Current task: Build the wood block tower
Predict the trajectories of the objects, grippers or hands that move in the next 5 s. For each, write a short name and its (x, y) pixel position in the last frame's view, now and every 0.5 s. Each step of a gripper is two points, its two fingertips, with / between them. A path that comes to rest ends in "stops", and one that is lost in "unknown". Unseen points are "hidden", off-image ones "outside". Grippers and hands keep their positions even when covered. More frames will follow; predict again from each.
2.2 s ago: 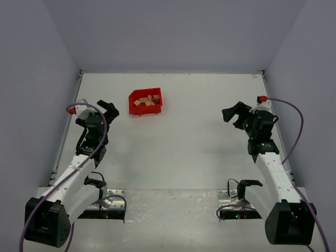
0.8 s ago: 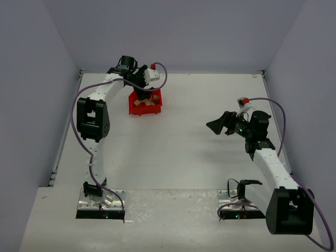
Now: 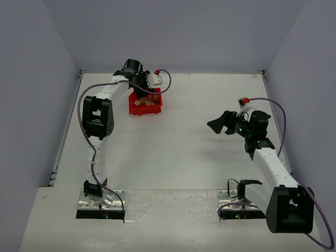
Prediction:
red plastic bin: (145, 101) (145, 101) (148, 100) (151, 94) (150, 94) (138, 104) (136, 108) (136, 111) (140, 112) (143, 112) (142, 104)
long wooden plank: (151, 100) (151, 100) (152, 96) (152, 91) hidden (136, 108) hidden hidden hidden hidden hidden
reddish-brown triangular block: (156, 101) (156, 101) (157, 98) (159, 92) hidden hidden hidden hidden hidden hidden hidden
small wooden cube: (156, 97) (156, 97) (157, 94) (157, 89) hidden hidden hidden hidden hidden hidden hidden
wooden cube with dark mark: (137, 102) (137, 103) (141, 106) (144, 105) hidden (131, 112) (129, 114) (130, 115) (134, 116) hidden hidden
small wooden cube: (148, 103) (148, 104) (150, 102) (152, 99) hidden (133, 112) (132, 112) (131, 112) hidden hidden hidden
robot's left gripper: (146, 85)/(147, 94) (149, 91)/(149, 92) (148, 90)/(148, 91) (156, 84)/(157, 84) (146, 87)/(147, 87) (143, 95)/(143, 95) (140, 99)/(140, 100) (144, 103)/(143, 103) (150, 107)/(149, 107) (154, 108)/(153, 109) (157, 105)/(157, 106)
robot's right gripper: (208, 122)/(219, 122) (209, 122)/(220, 123) (210, 121)/(222, 122) (210, 124)/(222, 123) (210, 123)/(222, 123) (210, 124)/(222, 125) (211, 125)/(223, 126) stops

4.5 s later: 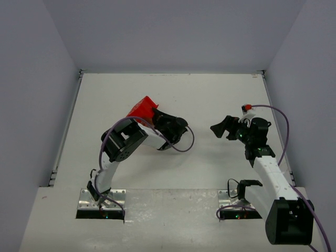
red plastic bin: (143, 112) (142, 104) (140, 96) (133, 91) (118, 90) (118, 95) (122, 100) stops
robot's left gripper: (154, 108)/(153, 108) (157, 105)/(156, 106) (158, 102)/(157, 102) (134, 78)/(134, 78) (109, 70)/(110, 70) (113, 87)/(113, 87) (113, 92)/(119, 94) (105, 62)/(123, 67) (116, 100)/(132, 98) (112, 109)/(128, 103) (116, 112)/(131, 106)
robot's right gripper: (211, 126)/(224, 128) (211, 126)/(224, 128) (212, 126)/(224, 127) (212, 126)/(224, 127) (211, 126)/(224, 128) (212, 126)/(224, 128) (212, 126)/(225, 128) (205, 128)/(217, 126) (188, 133)/(199, 125) (166, 126)/(177, 117) (165, 126)/(174, 115)

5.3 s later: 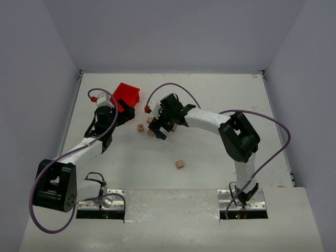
robot's left gripper: (119, 114)/(134, 109) (122, 113)/(137, 108) (124, 114)/(140, 110) (125, 114)/(140, 110) (126, 114)/(141, 110) (130, 116)/(145, 112) (129, 117)/(145, 114) stops
robot's right gripper: (157, 136)/(165, 123) (151, 139)/(158, 126) (149, 138)/(156, 125) (150, 133)/(158, 119) (154, 131)/(162, 118) (154, 133)/(162, 120) (157, 130)/(165, 117) (159, 132)/(167, 119) (157, 130)/(165, 118) stops

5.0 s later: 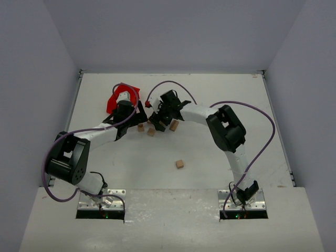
long wooden plank: (156, 122) (156, 123) (160, 127) (161, 139) (160, 150) stops
robot's left gripper: (130, 119)/(146, 116) (130, 120)/(146, 116) (126, 116)/(142, 111) (125, 117)/(141, 112) (128, 120)/(144, 115) (129, 121)/(145, 116) (121, 119)/(137, 112) stops
robot's right gripper: (156, 129)/(162, 119) (158, 126)/(160, 123) (161, 120)/(163, 117) (167, 149)/(168, 145) (165, 153)/(165, 150) (162, 155)/(165, 142) (146, 136)/(152, 122) (145, 134)/(150, 124) (152, 137)/(158, 128) (150, 137)/(155, 127) (149, 134)/(151, 130)

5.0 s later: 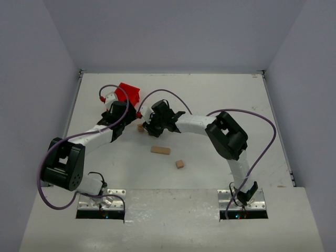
small wooden cube: (151, 132) (158, 137) (167, 146) (165, 147) stops
robot's left gripper: (120, 120)/(135, 113) (125, 119)/(140, 113) (130, 117)/(145, 113) (131, 118)/(147, 115) (132, 119)/(147, 115) (132, 119)/(147, 115) (132, 119)/(147, 115) (132, 119)/(147, 116) (132, 120)/(148, 116) (134, 125)/(147, 122) (141, 127)/(146, 125)
robot's right gripper: (149, 134)/(151, 130) (156, 136)/(157, 133) (166, 148)/(167, 145) (163, 149)/(164, 145) (163, 150)/(164, 146) (163, 150)/(164, 146) (163, 150)/(164, 146) (163, 152)/(164, 145) (161, 154)/(165, 141) (165, 137)/(176, 123) (176, 136)/(190, 126)

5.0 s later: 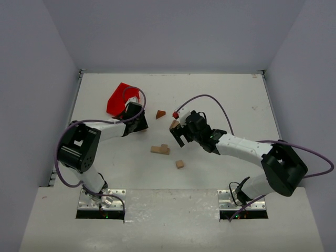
robot's left gripper: (141, 127)/(146, 125) (143, 128)/(147, 128) (153, 135)/(157, 135) (153, 143)/(157, 143) (154, 144)/(158, 144) (154, 145)/(159, 145) stops
robot's right gripper: (176, 136)/(190, 126) (180, 136)/(194, 126) (181, 135)/(196, 126) stops

